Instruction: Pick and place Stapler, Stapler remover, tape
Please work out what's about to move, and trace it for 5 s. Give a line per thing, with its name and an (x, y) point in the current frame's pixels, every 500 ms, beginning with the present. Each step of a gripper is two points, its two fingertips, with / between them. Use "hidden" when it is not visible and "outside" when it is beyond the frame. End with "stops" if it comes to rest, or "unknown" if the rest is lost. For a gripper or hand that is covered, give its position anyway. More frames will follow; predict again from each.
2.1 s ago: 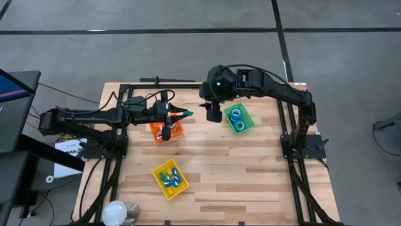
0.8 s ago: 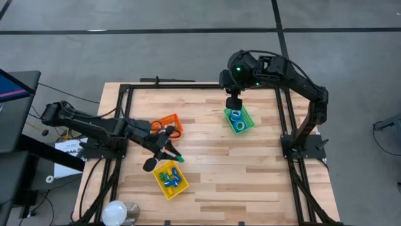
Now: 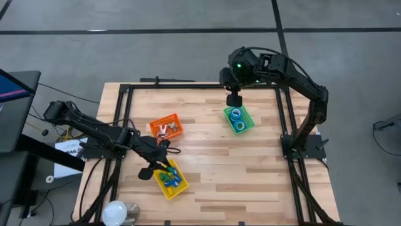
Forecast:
small green stapler: (171, 170) (171, 173) (172, 175) (175, 177) stops
robot's left gripper: (170, 169)/(169, 172) (170, 168)/(168, 172) (173, 161)/(169, 170) (173, 133)/(172, 141) (172, 126)/(172, 133) stops
robot's right gripper: (221, 85)/(221, 84) (221, 84)/(221, 84) (221, 84)/(221, 84) (221, 84)/(221, 84) (219, 83)/(219, 83) (208, 82)/(208, 82) (200, 97)/(200, 97) (209, 118)/(209, 118) (220, 131)/(220, 131) (234, 137)/(234, 137) (242, 138)/(242, 138)

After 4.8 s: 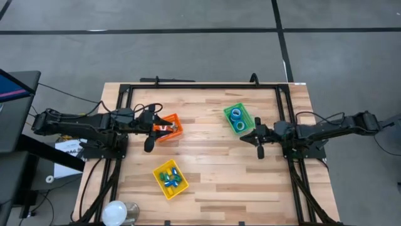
robot's left gripper: (173, 125)/(173, 131) (173, 125)/(173, 131) (173, 124)/(173, 131) (173, 124)/(173, 131) (173, 124)/(173, 130) (173, 124)/(173, 130) (173, 123)/(173, 130) (172, 122)/(172, 128) (163, 124)/(162, 131) (156, 125)/(155, 132) (153, 126)/(152, 133)
robot's right gripper: (239, 138)/(239, 138) (244, 137)/(244, 137) (248, 136)/(248, 136) (251, 134)/(251, 134) stops

